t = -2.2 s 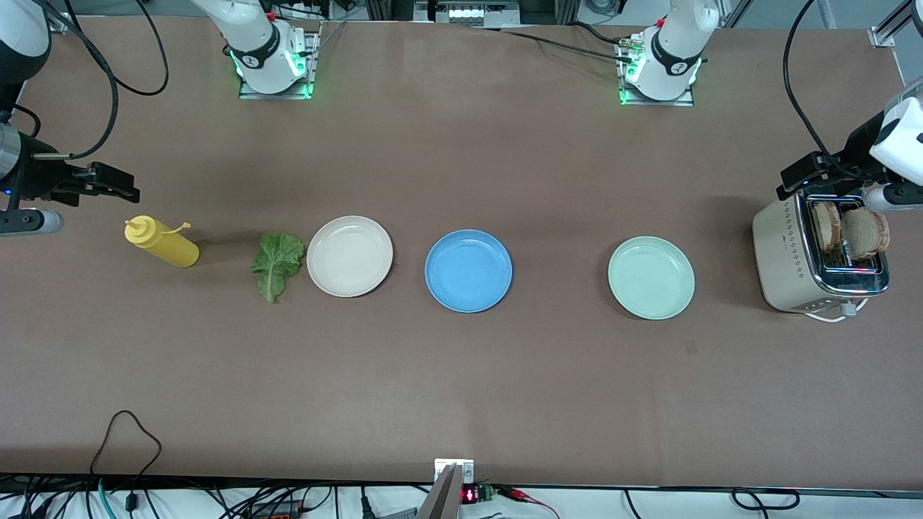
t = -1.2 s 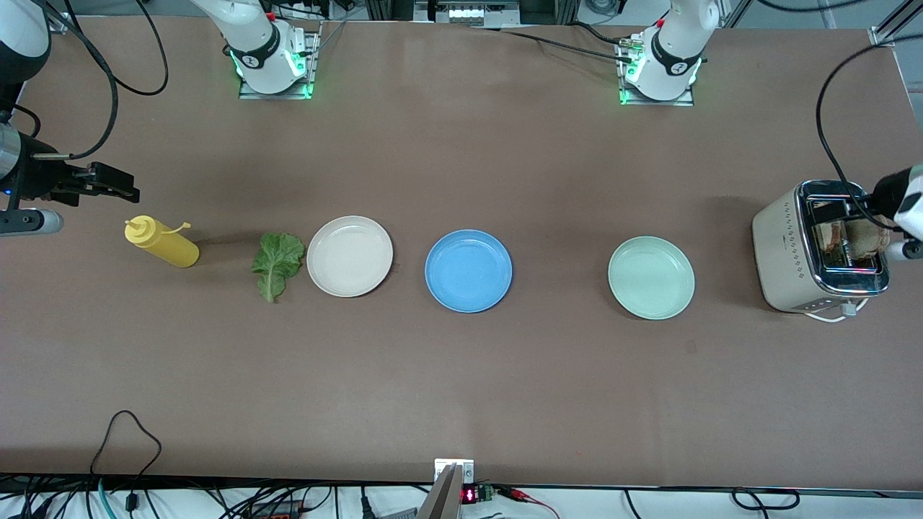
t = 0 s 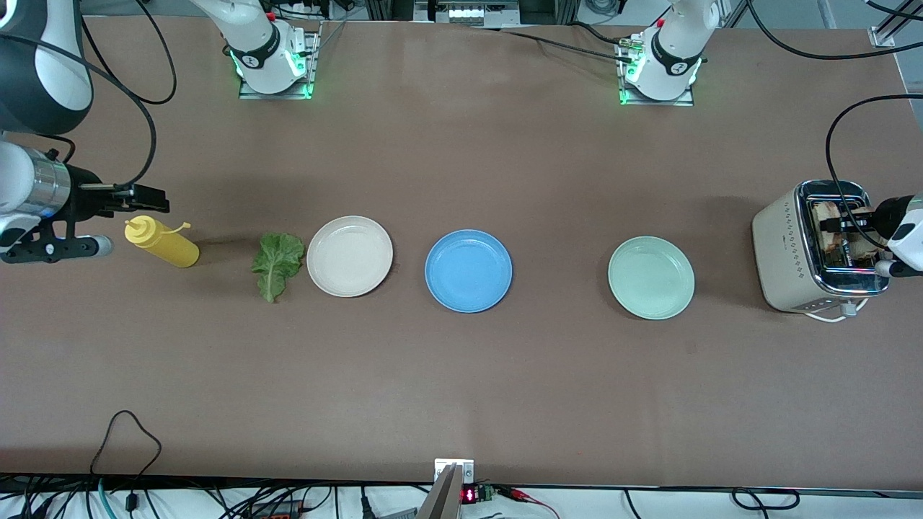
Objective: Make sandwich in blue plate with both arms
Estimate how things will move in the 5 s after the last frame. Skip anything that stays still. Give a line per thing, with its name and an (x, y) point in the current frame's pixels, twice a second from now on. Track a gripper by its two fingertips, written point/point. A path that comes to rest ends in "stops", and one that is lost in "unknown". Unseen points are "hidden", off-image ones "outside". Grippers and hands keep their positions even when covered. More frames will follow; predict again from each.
bread slice: (826, 226) (831, 226) (855, 219) (740, 219) (618, 233) (521, 251) (481, 259) (461, 258) (456, 262) (462, 267) (464, 268)
green lettuce leaf: (277, 264) (277, 264) (277, 264) (277, 264) (277, 264) (277, 264) (274, 260) (268, 254) (274, 245) (330, 237) (411, 237)
robot's left gripper: (820, 226)/(840, 224) (828, 226)/(831, 226) (881, 205)/(885, 205) (763, 209)/(766, 210) (625, 226)/(628, 227) (525, 245)/(528, 245) (481, 252)/(484, 253) (466, 251)/(468, 252) (465, 257)/(475, 258) (485, 278)/(512, 282) (515, 283)/(547, 294)
robot's right gripper: (113, 212)/(165, 207) (119, 207)/(170, 203) (153, 217)/(202, 210) (205, 250)/(248, 246) (235, 260)/(273, 258) (250, 268)/(286, 270) (262, 273)/(280, 273) (264, 275)/(268, 276) (256, 259)/(259, 260) (321, 250)/(324, 251) (395, 246)/(397, 248)

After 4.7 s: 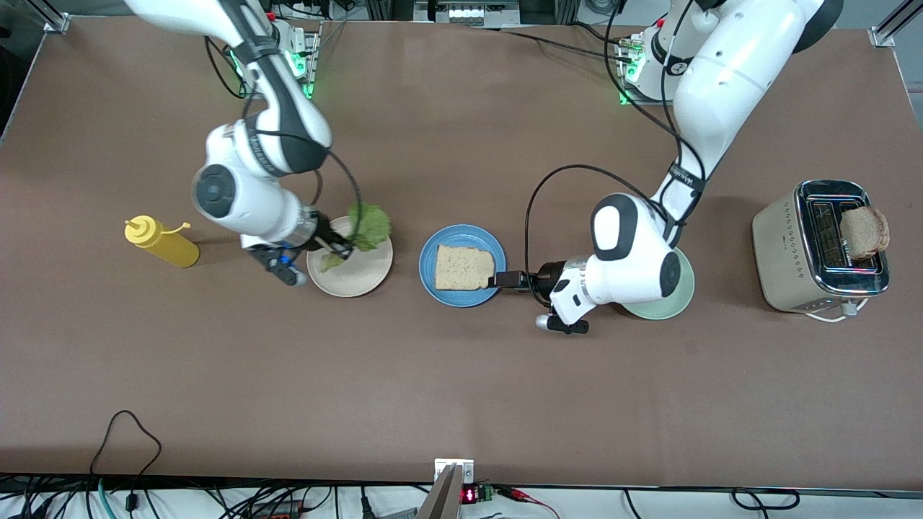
green lettuce leaf: (359, 234) (436, 241) (469, 266) (466, 271) stops
robot's left gripper: (489, 283)/(517, 288) (545, 287)/(580, 300) (647, 291)/(693, 306) (781, 248)/(840, 252) (779, 211)/(837, 211) (770, 187)/(826, 186) stops
robot's right gripper: (349, 246)/(352, 248) (421, 252)/(423, 255) (452, 271)/(454, 276) (439, 257)/(454, 284) (345, 243)/(374, 271) (228, 228)/(268, 242) (150, 206)/(194, 204) (92, 201)/(130, 178) (84, 221)/(111, 186) (101, 234)/(122, 198) (124, 242)/(141, 207)

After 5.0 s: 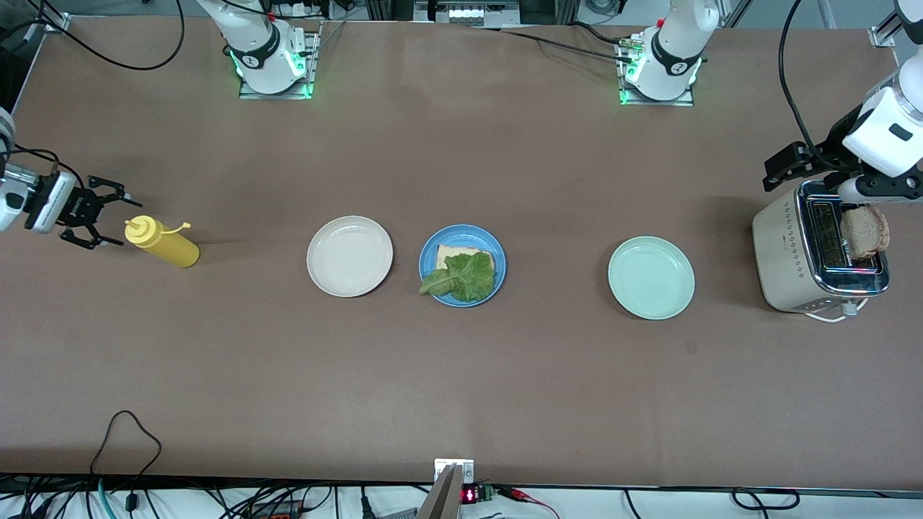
yellow mustard bottle: (163, 242) (165, 243) (168, 243) (169, 244) (170, 249) (172, 263) (195, 273) (241, 278) (311, 270) (371, 249) (394, 238)
robot's right gripper: (124, 242)/(141, 207) (129, 259)/(148, 225) (150, 272)/(168, 237) (172, 265)/(186, 231) (185, 275)/(199, 242) (191, 277)/(201, 253) (203, 294)/(213, 268) (244, 291)/(257, 265) (295, 279)/(311, 255) (343, 258)/(358, 236) (370, 251)/(380, 231)

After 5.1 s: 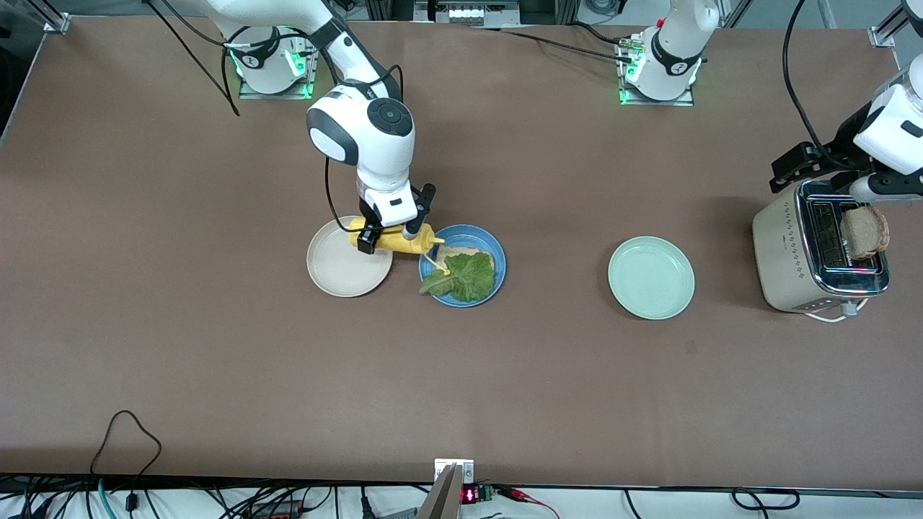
bread slice: (865, 232) (865, 232) (865, 232) (865, 232) (865, 232) (865, 232) (865, 232) (865, 232) (862, 227) (858, 219) (826, 216)
yellow mustard bottle: (397, 238) (366, 256) (305, 253) (221, 238) (181, 232) (185, 235) (194, 239) stops
robot's left gripper: (773, 188)/(830, 187) (773, 188)/(830, 187) (773, 188)/(829, 187) (772, 188)/(828, 186) (803, 214)/(857, 211) (849, 241)/(898, 243) (866, 243)/(914, 249) (859, 234)/(896, 240) (858, 232)/(866, 233) (858, 224)/(864, 225) (844, 209)/(850, 211)
robot's right gripper: (369, 252)/(379, 232) (335, 267)/(350, 247) (279, 265)/(296, 243) (204, 256)/(216, 229) (185, 253)/(191, 227) (203, 259)/(208, 234) (215, 259)/(219, 235) (217, 264)/(223, 234) (197, 269)/(207, 234) (145, 272)/(160, 236) (59, 267)/(85, 227)

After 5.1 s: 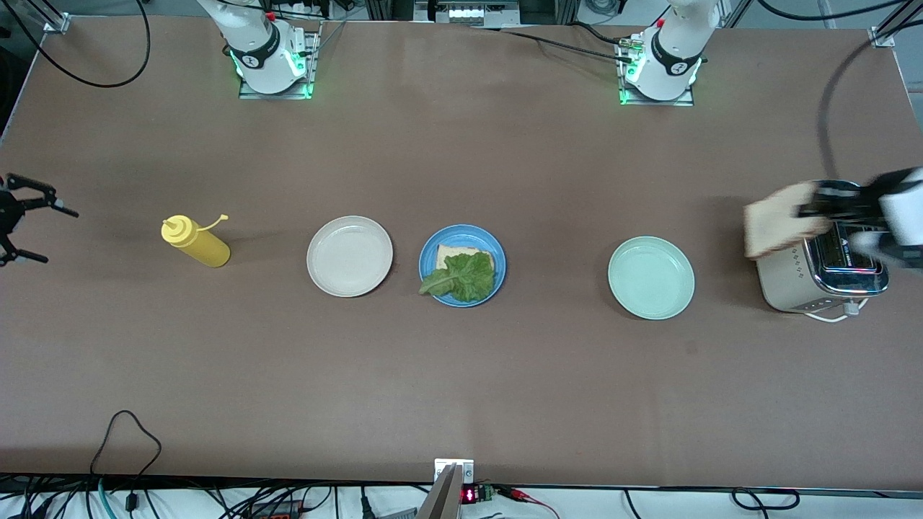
bread slice: (785, 219) (584, 226) (479, 250) (454, 258) (453, 261) (463, 268) stops
robot's left gripper: (796, 212)/(802, 215) (581, 223)/(586, 226) (483, 245)/(487, 246) (458, 256)/(461, 256) (460, 257)/(464, 258) (474, 273)/(486, 276) (497, 286)/(525, 298) (564, 282)/(598, 298) (650, 284)/(698, 296) (784, 234)/(845, 233) (767, 197)/(825, 196)
robot's right gripper: (50, 259)/(78, 218) (60, 218)/(102, 177) (85, 191)/(143, 170) (80, 189)/(141, 177) (90, 195)/(148, 190) (99, 195)/(156, 195) (102, 185)/(158, 186) (104, 184)/(161, 184) (103, 182)/(160, 183) (92, 181)/(149, 183) (85, 180)/(141, 183)

